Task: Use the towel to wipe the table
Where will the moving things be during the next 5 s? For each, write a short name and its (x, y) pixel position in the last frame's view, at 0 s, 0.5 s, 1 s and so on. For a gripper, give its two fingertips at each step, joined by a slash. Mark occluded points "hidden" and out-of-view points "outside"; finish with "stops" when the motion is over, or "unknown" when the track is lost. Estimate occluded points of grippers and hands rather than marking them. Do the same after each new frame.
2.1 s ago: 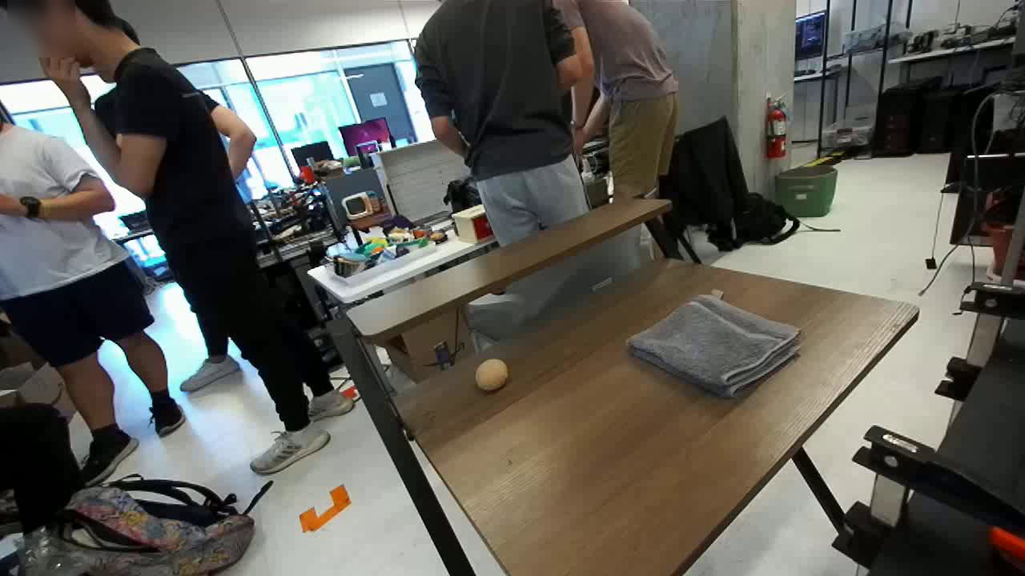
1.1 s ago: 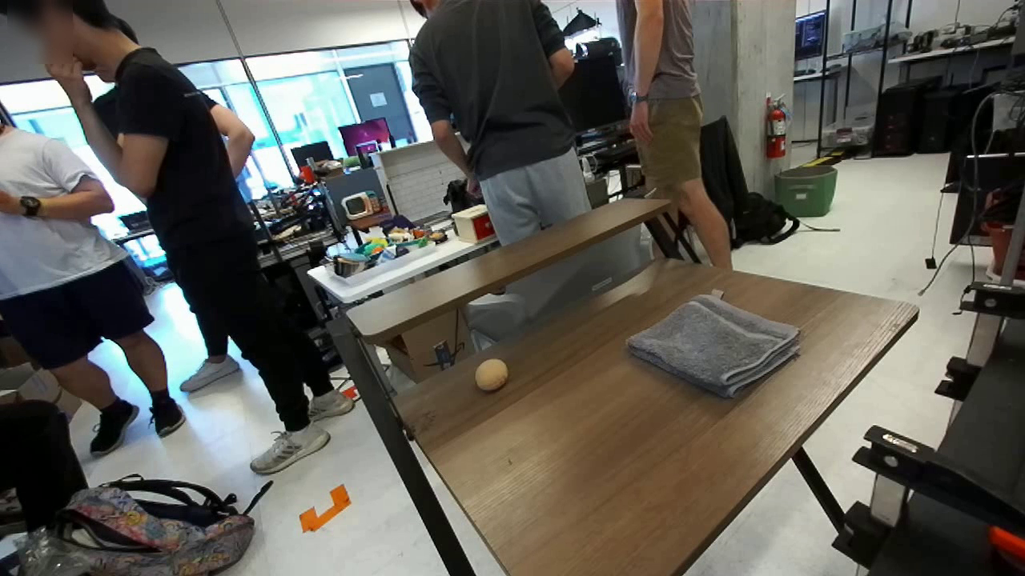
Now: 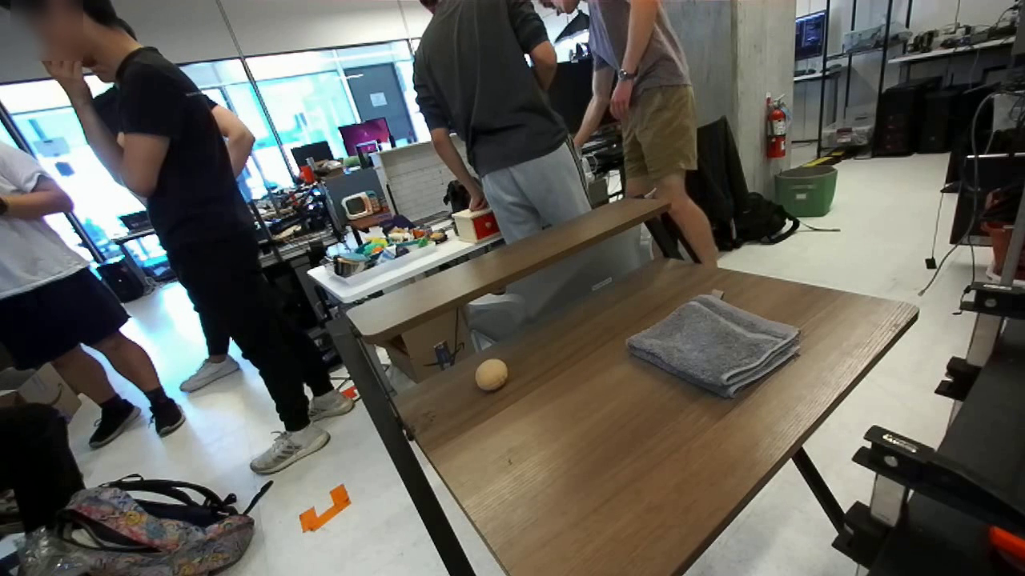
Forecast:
folded gray towel: (714, 344) (714, 344) (714, 344) (714, 344) (714, 344) (714, 344) (712, 340) (710, 337) (709, 328) (712, 304) (708, 299)
gripper: outside (900, 43)/(839, 55) (850, 163)/(787, 182) (843, 216)/(779, 234) (805, 226)/(739, 235) (759, 291)/(696, 292) (737, 345)/(675, 346) (737, 351)/(675, 353) (743, 331)/(684, 331) (743, 301)/(688, 299) (737, 300)/(683, 298)

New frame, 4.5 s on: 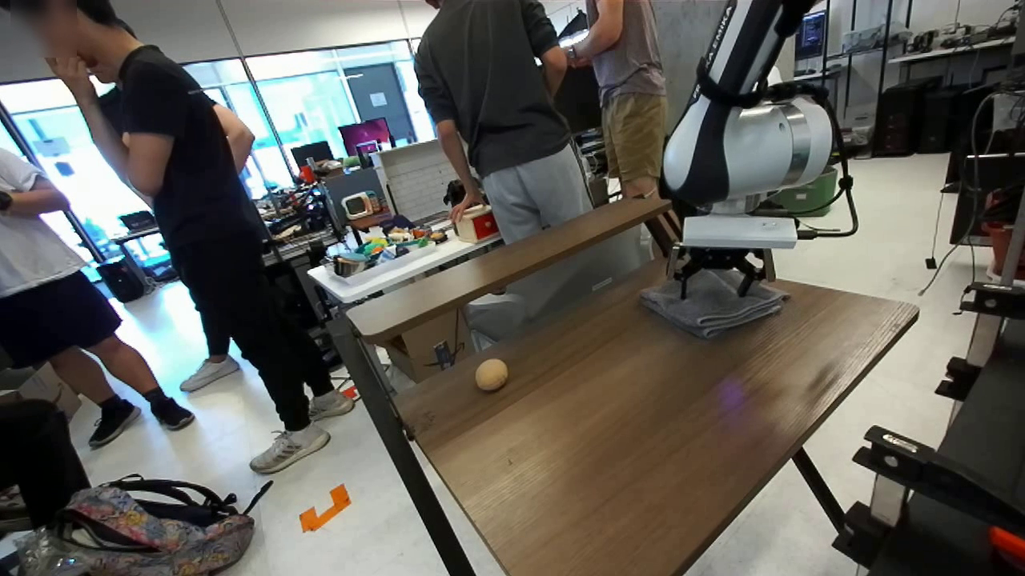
folded gray towel: (713, 302) (708, 298) (703, 294) (696, 301) (694, 310) (707, 321) (713, 325) (714, 325) (740, 323) (784, 326) (774, 332)
gripper: (742, 300)/(687, 298) (737, 300)/(683, 298) (728, 277)/(679, 267) (720, 299)/(674, 290) (716, 312)/(667, 307) (726, 321)/(671, 324) (720, 308)/(666, 311) (741, 307)/(683, 313) (777, 313)/(716, 322) (821, 325)/(757, 339) (819, 327)/(755, 341)

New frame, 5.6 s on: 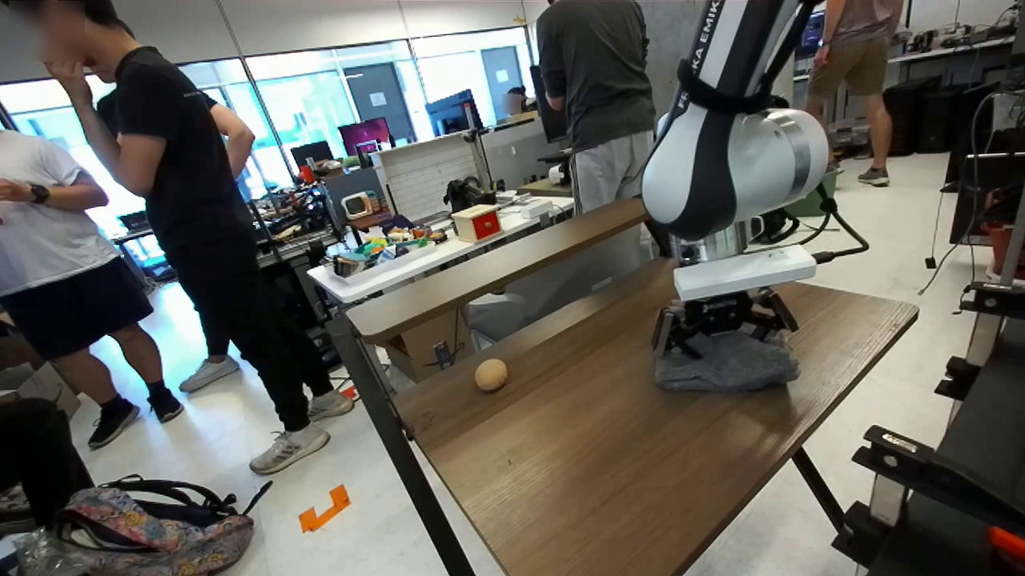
folded gray towel: (725, 358) (688, 354) (652, 334) (659, 369) (666, 403) (669, 424) (657, 417) (631, 454) (619, 467) (624, 430) (665, 385)
gripper: (761, 365)/(696, 377) (723, 375)/(659, 383) (692, 349)/(635, 345) (680, 364)/(621, 363) (701, 404)/(635, 417) (715, 431)/(648, 453) (690, 407)/(625, 423) (676, 440)/(610, 465) (641, 485)/(570, 522) (655, 432)/(588, 454) (715, 378)/(651, 387)

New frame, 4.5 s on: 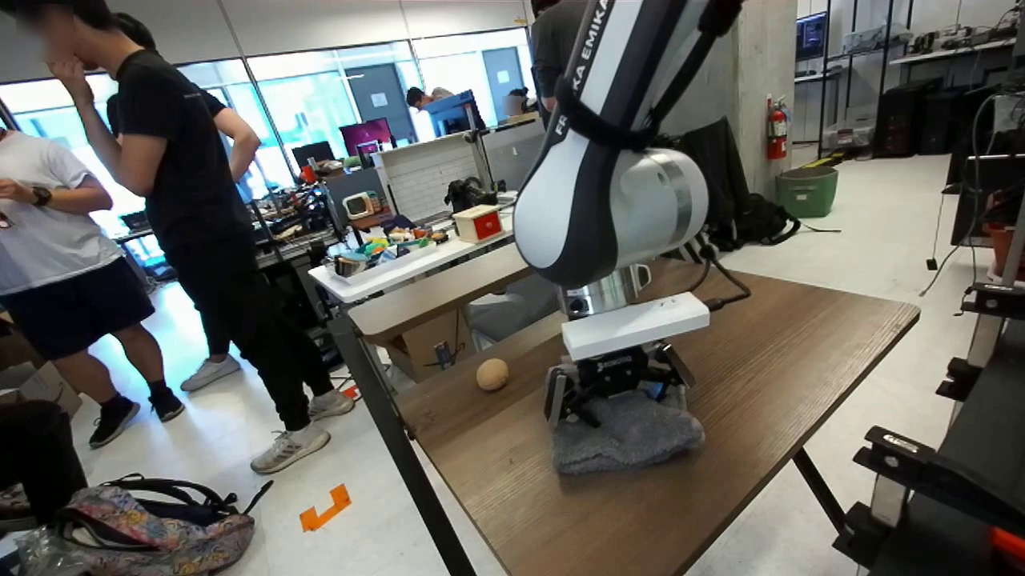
folded gray towel: (625, 427) (668, 382) (709, 339) (734, 309) (757, 280) (719, 285) (668, 310) stops
gripper: (659, 427)/(593, 448) (718, 376)/(654, 383) (745, 359)/(681, 359) (764, 332)/(704, 331) (801, 290)/(747, 284) (756, 297)/(705, 288) (682, 317)/(631, 303) (657, 294)/(600, 280) (702, 300)/(641, 298) (704, 319)/(649, 327) (701, 315)/(643, 324)

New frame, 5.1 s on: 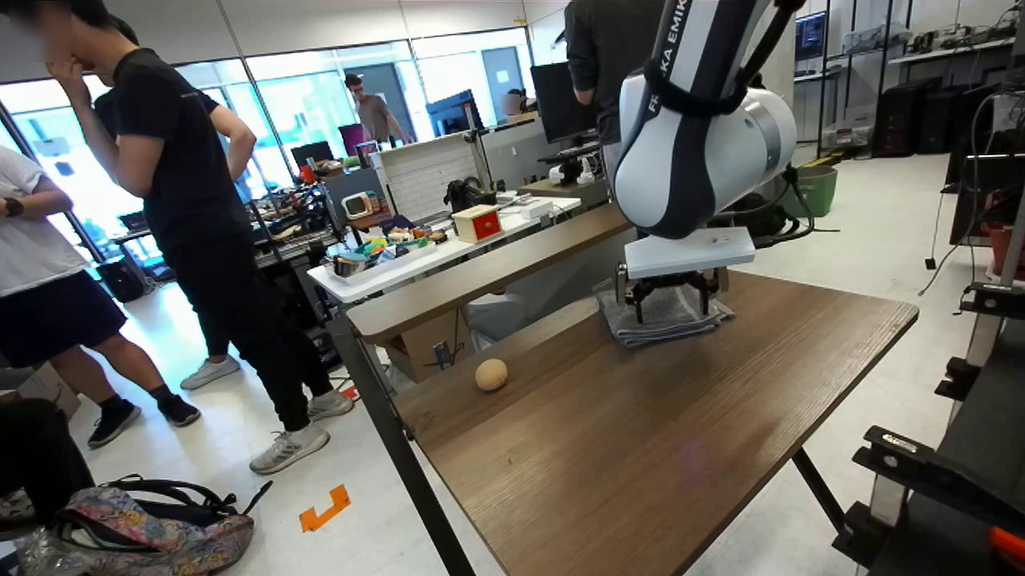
gripper: (701, 310)/(643, 319) (707, 299)/(646, 305) (711, 300)/(652, 314) (698, 269)/(649, 292) (676, 263)/(629, 283) (618, 290)/(578, 312) (592, 328)/(556, 354) (584, 330)/(548, 356) (544, 336)/(505, 360) (521, 355)/(482, 382) (504, 370)/(479, 388)

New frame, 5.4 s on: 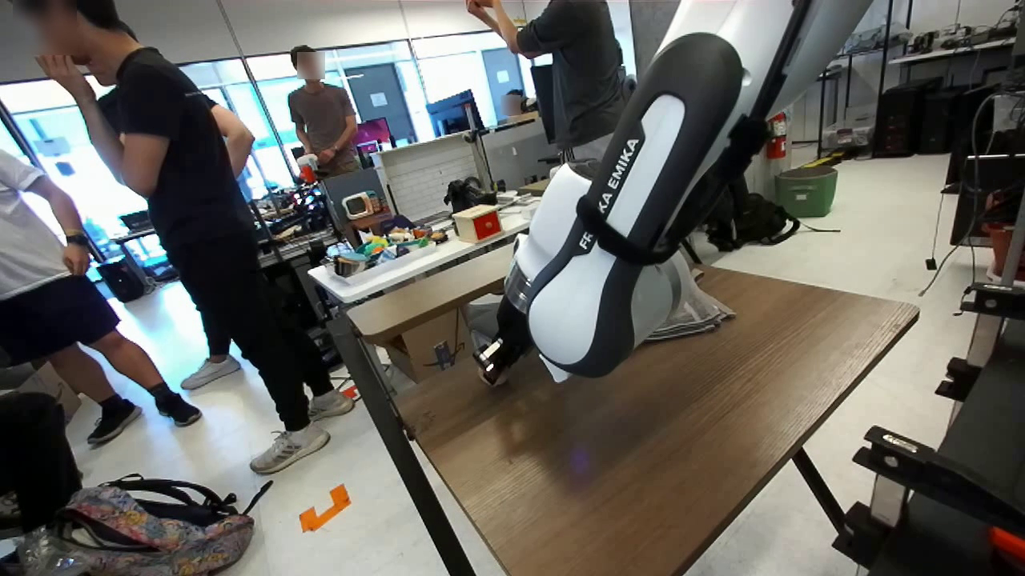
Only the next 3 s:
small tan ball: (495, 371) (543, 324) (613, 262) (684, 245) (724, 267) (735, 277) (732, 286)
gripper: (499, 372)/(491, 378) (543, 333)/(538, 337) (617, 255)/(611, 257) (695, 252)/(688, 254) (738, 271)/(731, 273) (745, 284)/(738, 287) (746, 282)/(720, 293)

